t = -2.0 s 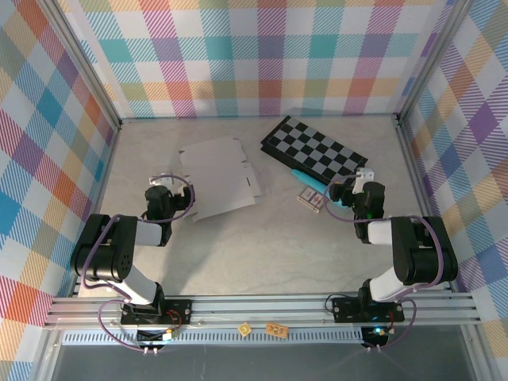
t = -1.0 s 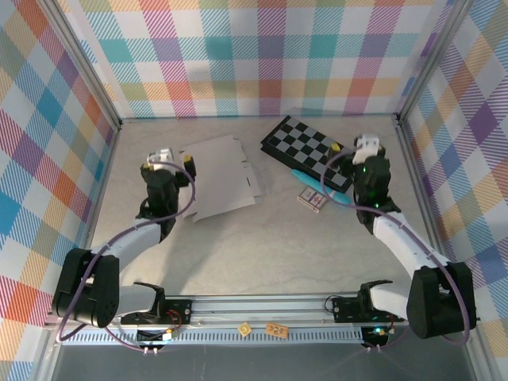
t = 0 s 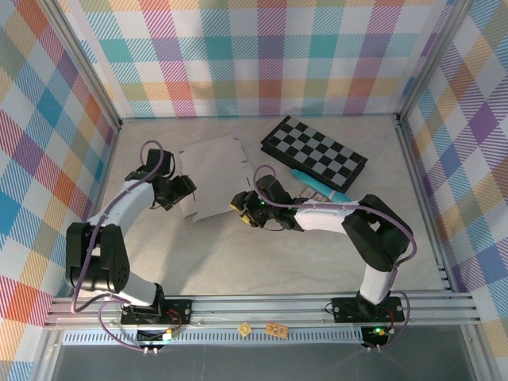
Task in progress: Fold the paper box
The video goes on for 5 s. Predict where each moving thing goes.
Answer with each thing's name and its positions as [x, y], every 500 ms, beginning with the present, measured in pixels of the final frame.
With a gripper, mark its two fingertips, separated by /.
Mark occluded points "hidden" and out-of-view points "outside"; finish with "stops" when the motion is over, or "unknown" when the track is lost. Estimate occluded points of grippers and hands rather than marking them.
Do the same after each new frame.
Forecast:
white cardboard box blank: [218, 178] [218, 178] [214, 173] [211, 154] [224, 136] [235, 143] [247, 150] [257, 165] [253, 196] [251, 202] [251, 202]
robot's left gripper: [176, 201]/[190, 191] [178, 201]/[190, 189] [178, 192]/[190, 180] [171, 150]/[182, 140] [169, 153]/[187, 154] [189, 139]/[208, 147] [218, 144]/[218, 144] [220, 151]/[220, 152] [212, 191]/[213, 191] stops
robot's right gripper: [233, 204]/[241, 214] [232, 206]/[236, 214] [228, 199]/[229, 199] [229, 143]/[229, 144] [248, 110]/[248, 110] [253, 124]/[253, 124] [262, 122]/[262, 122] [289, 83]/[298, 107] [264, 124]/[275, 142] [240, 148]/[248, 164] [239, 152]/[243, 162]

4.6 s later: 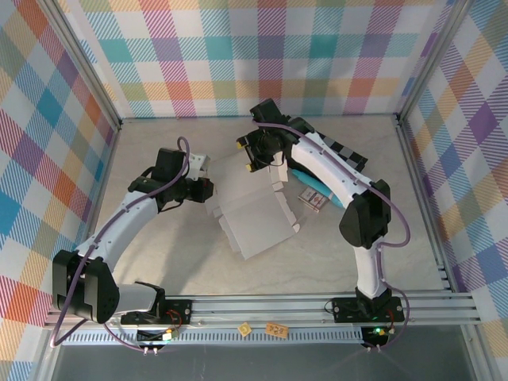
white cardboard box blank: [251, 202] [251, 202] [250, 200] [248, 198] [245, 196] [244, 195] [244, 192] [244, 188] [246, 179] [247, 175] [250, 174]
robot's left gripper: [211, 188]/[212, 188] [211, 188]/[212, 189] [211, 188]/[212, 188] [200, 173]/[211, 171] [204, 167]/[210, 156] [208, 165]/[215, 153] [213, 159]/[220, 148] [181, 184]/[182, 184] [204, 179]/[204, 174] [212, 175]/[211, 170] [218, 173]/[217, 167]
robot's right gripper: [240, 150]/[247, 164] [238, 152]/[242, 162] [237, 156]/[238, 158] [237, 154]/[237, 155] [236, 151]/[236, 151] [236, 150]/[236, 150] [238, 149]/[238, 150] [246, 143]/[246, 144] [255, 134]/[255, 134] [259, 131]/[259, 131] [261, 128]/[261, 129]

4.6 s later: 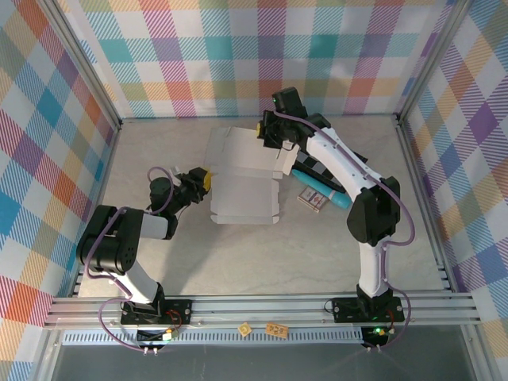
white cardboard box blank: [247, 175] [251, 174] [255, 173] [252, 178] [250, 184] [248, 189] [252, 189] [255, 190] [255, 189] stops
robot's left gripper: [212, 175]/[211, 171] [219, 173]/[219, 167] [223, 182]/[227, 175] [218, 186]/[224, 179] [189, 207]/[196, 200] [186, 201]/[190, 196] [185, 202]/[189, 198] [198, 211]/[203, 208] [208, 211]/[214, 211] [215, 208]/[222, 208] [223, 200]/[229, 201]
robot's right gripper: [260, 131]/[260, 131] [262, 128]/[262, 128] [260, 128]/[260, 128] [260, 135]/[260, 136] [242, 150]/[242, 151] [229, 160]/[229, 160] [230, 166]/[230, 167] [236, 174]/[237, 174] [234, 171]/[234, 171] [236, 167]/[236, 168] [237, 164]/[237, 164]

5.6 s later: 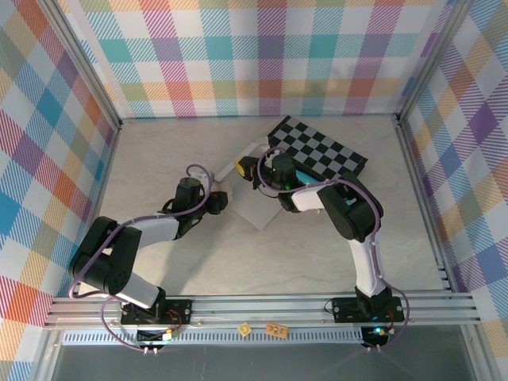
white cardboard box blank: [256, 183] [256, 184] [257, 184] [257, 185] [256, 186] [254, 187] [252, 188] [252, 191] stops
robot's left gripper: [217, 195]/[225, 195] [217, 191]/[227, 192] [219, 188]/[225, 188] [220, 186]/[220, 186] [218, 185]/[218, 184] [218, 183]/[218, 183] [213, 185]/[214, 185] [217, 177]/[217, 177] [219, 180]/[220, 180] stops
robot's right gripper: [235, 163]/[235, 163] [236, 163]/[236, 163] [237, 162]/[237, 162] [237, 161]/[237, 161] [237, 160]/[237, 161] [238, 160]/[238, 160] [245, 157]/[248, 173] [286, 122]/[293, 136] [279, 148]/[289, 158] [276, 151]/[286, 162] [269, 152]/[276, 159]

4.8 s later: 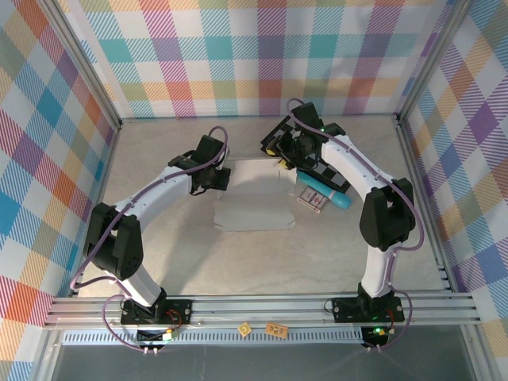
white cardboard box blank: [255, 194] [256, 193] [256, 190] [256, 190] [256, 190] [256, 189] [253, 174] [259, 163] [260, 163] [258, 163] [258, 167]
robot's left gripper: [220, 179]/[221, 179] [221, 178]/[221, 178] [221, 175]/[221, 175] [221, 175]/[221, 175] [221, 176]/[222, 176] [221, 176]/[222, 176] [219, 166]/[219, 166] [233, 160]/[234, 160] [235, 161]/[235, 161] stops
robot's right gripper: [269, 153]/[278, 162] [274, 156]/[285, 167] [279, 184]/[289, 192] [281, 187]/[291, 194] [277, 179]/[285, 185] [264, 181]/[272, 186] [296, 135]/[303, 142] [313, 140]/[315, 145] [297, 140]/[298, 142] [290, 143]/[293, 145] [283, 152]/[290, 150]

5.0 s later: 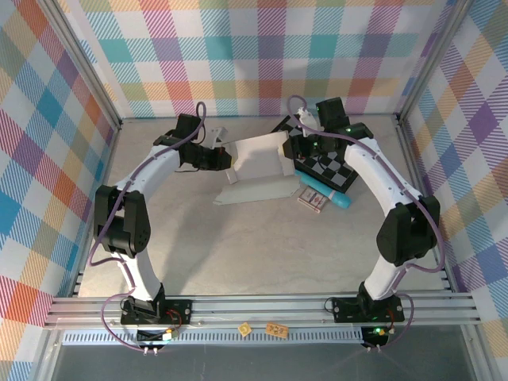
white cardboard box blank: [258, 167] [264, 170] [268, 172] [268, 172] [269, 172] [269, 172] [270, 171] [272, 173] [274, 173] [276, 174] [278, 174]
robot's left gripper: [233, 164]/[233, 164] [235, 168]/[235, 168] [237, 171]/[237, 171] [237, 169]/[238, 169] [238, 169]/[238, 169] [239, 170]/[239, 170] [239, 170]/[240, 170] [242, 168]/[243, 168] stops
robot's right gripper: [283, 152]/[290, 150] [286, 155]/[294, 154] [294, 157]/[294, 157] [291, 158]/[297, 157] [296, 155]/[297, 155] [298, 156]/[300, 155] [299, 155]/[300, 155] [304, 154]/[304, 153] [304, 154]/[304, 154] [303, 157]/[309, 156] [303, 158]/[312, 157]

